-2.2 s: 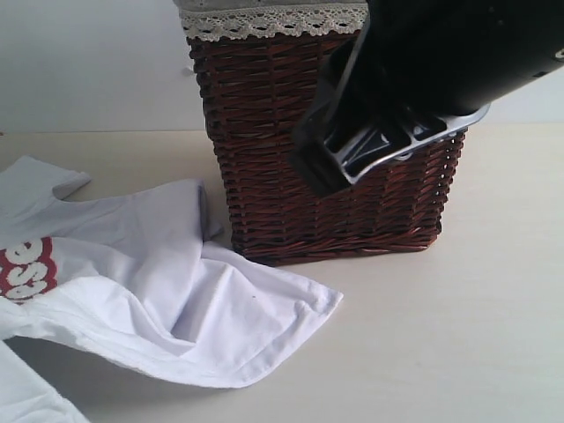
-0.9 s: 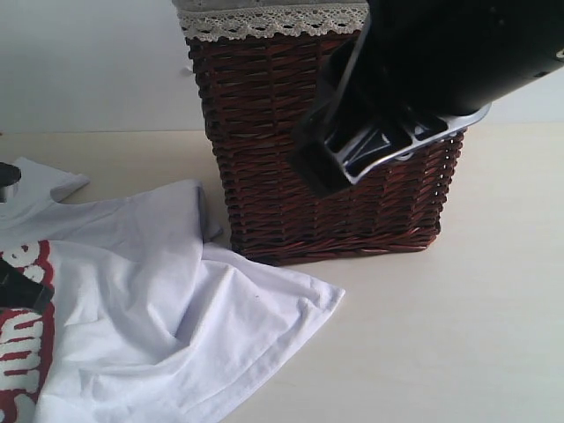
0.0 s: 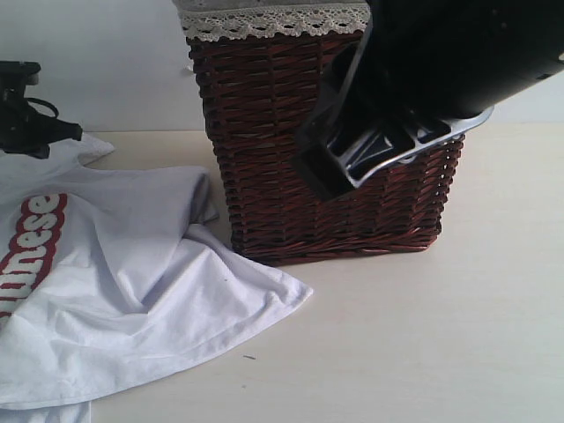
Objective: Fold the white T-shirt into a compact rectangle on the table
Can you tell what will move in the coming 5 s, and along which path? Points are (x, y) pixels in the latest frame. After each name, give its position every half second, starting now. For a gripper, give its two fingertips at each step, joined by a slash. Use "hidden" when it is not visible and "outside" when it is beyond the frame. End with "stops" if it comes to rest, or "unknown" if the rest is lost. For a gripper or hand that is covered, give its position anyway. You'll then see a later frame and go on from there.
white T-shirt: (106, 278) (106, 278) (106, 278) (106, 278) (93, 267) (88, 279) stops
robot's left gripper: (53, 155)/(53, 155) outside outside outside outside outside (29, 332)/(73, 367) outside outside outside outside
robot's right gripper: (351, 105)/(379, 88) (351, 106)/(378, 88) (370, 81)/(399, 63) (385, 55)/(415, 38) (384, 56)/(414, 38) (384, 56)/(414, 38) (384, 56)/(414, 38) (385, 56)/(415, 38) (386, 57)/(415, 39) (385, 65)/(415, 47) (385, 66)/(414, 48)

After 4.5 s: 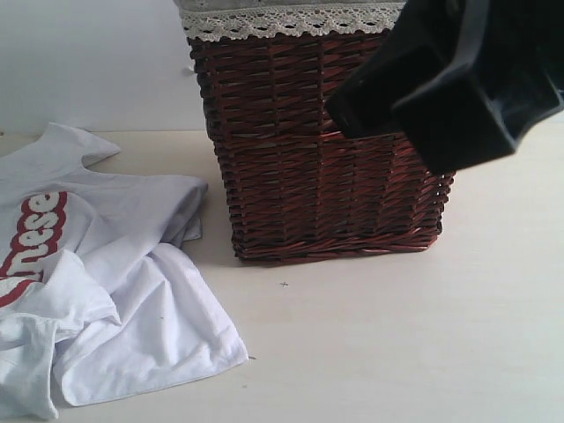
white T-shirt: (90, 279) (90, 279) (90, 280) (86, 288) (74, 301) (73, 301) (75, 300) (87, 290) (99, 282) (98, 282) (91, 285)
robot's left gripper: outside outside outside outside outside outside outside (118, 217)/(118, 217) (134, 180)/(135, 180) outside outside
robot's right gripper: (385, 65)/(415, 47) (385, 66)/(414, 48) (385, 67)/(414, 49) (380, 70)/(409, 53) (380, 71)/(409, 54) (380, 71)/(409, 54) (381, 70)/(407, 55) (394, 62)/(395, 62) (395, 62)/(395, 62) (395, 62)/(395, 62) (397, 67)/(397, 67)

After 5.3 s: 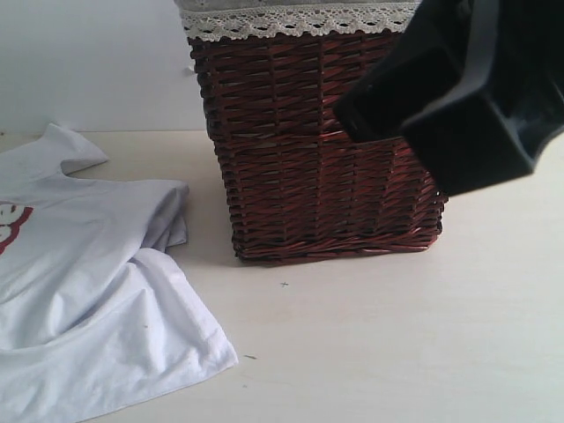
white T-shirt: (83, 289) (83, 289) (83, 289) (83, 289) (83, 289) (81, 290) (78, 292) (75, 294) (72, 295) (67, 291) (67, 291)
robot's right gripper: (397, 68)/(398, 68) (402, 77)/(402, 77) (412, 104)/(413, 104) (409, 104)/(410, 104) (407, 105)/(408, 105) (407, 105)/(408, 105) (407, 105)/(408, 105) (407, 105)/(408, 105) (409, 110)/(409, 109) stops

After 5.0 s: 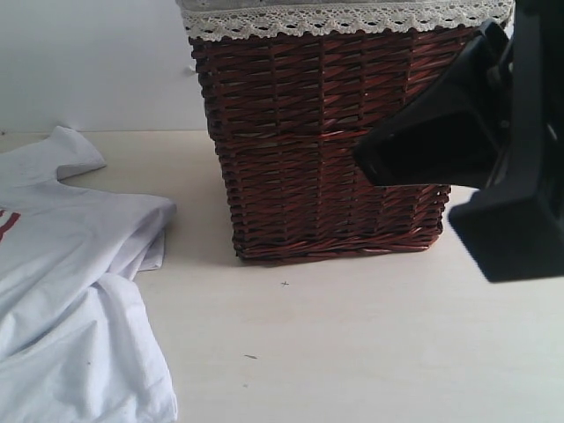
white T-shirt: (67, 291) (67, 291) (63, 295) (58, 287) (49, 280) stops
robot's left gripper: outside (141, 196)/(176, 206) (140, 234)/(145, 236) (104, 164)/(109, 164) outside outside/(19, 133) outside outside stops
robot's right gripper: (409, 110)/(410, 110) (410, 110)/(410, 110) (410, 110)/(410, 110) (410, 110)/(410, 110) (410, 112)/(410, 111) (378, 163)/(393, 150) (250, 216)/(294, 183) (286, 131)/(332, 99) outside outside outside

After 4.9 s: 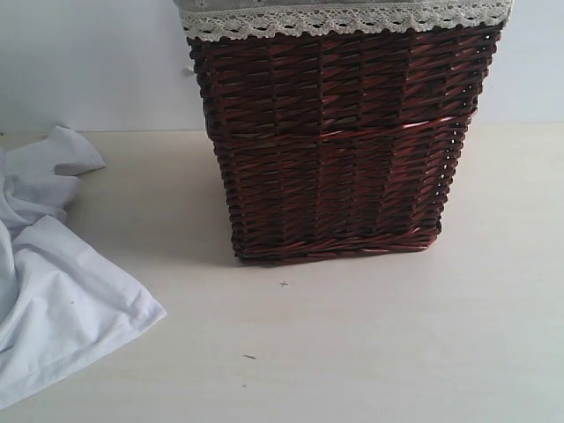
robot's right gripper: outside outside outside outside outside outside outside outside outside (299, 19)/(315, 20) (95, 262)/(138, 238)

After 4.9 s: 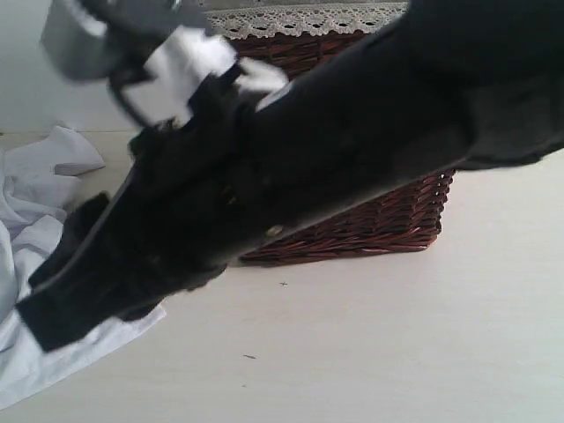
white T-shirt: (49, 280) (49, 280) (49, 280) (49, 280) (51, 258) (50, 274) (52, 297) (59, 297) (65, 294) (72, 290) (83, 293)
robot's right gripper: (104, 216)/(150, 198) (82, 231)/(127, 211) (127, 231)/(163, 209) (145, 231)/(179, 213) (171, 208)/(172, 207) (153, 216)/(155, 215) (135, 255)/(137, 254) (156, 312)/(157, 311) (173, 248)/(201, 220) (190, 231)/(191, 231) (233, 286)/(233, 285)

